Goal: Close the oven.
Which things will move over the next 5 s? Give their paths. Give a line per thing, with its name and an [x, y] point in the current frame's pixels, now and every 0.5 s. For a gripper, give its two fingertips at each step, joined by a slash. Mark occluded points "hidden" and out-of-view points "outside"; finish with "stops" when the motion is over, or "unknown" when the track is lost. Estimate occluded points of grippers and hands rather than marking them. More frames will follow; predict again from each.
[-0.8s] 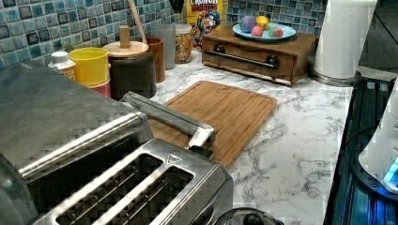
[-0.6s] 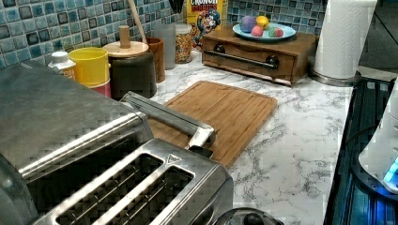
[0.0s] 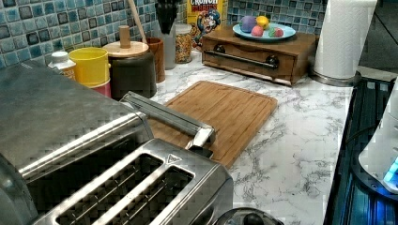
toaster oven door with metal handle: [160, 122] [160, 122] [160, 122] [160, 122] [160, 122] [160, 122] [160, 122] [160, 122] [160, 121] [157, 118] [150, 112]
black robot gripper: [164, 33]/[168, 34] [183, 66]/[187, 67] [185, 75]/[189, 76] [178, 86]/[182, 88] [174, 96]/[178, 98] [171, 104]/[176, 107] [169, 111]/[173, 113] [166, 113]/[171, 116] [165, 112]/[170, 115] [162, 107]/[167, 110] [147, 100]/[152, 102]

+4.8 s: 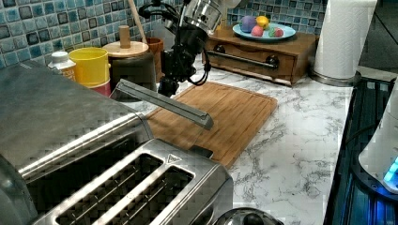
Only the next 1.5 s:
toaster oven door with metal handle: [154, 114] [144, 109] [134, 105] [124, 100]
black robot gripper: [157, 101]/[162, 104] [132, 98]/[138, 100] [107, 95]/[113, 95] [82, 91]/[88, 91]

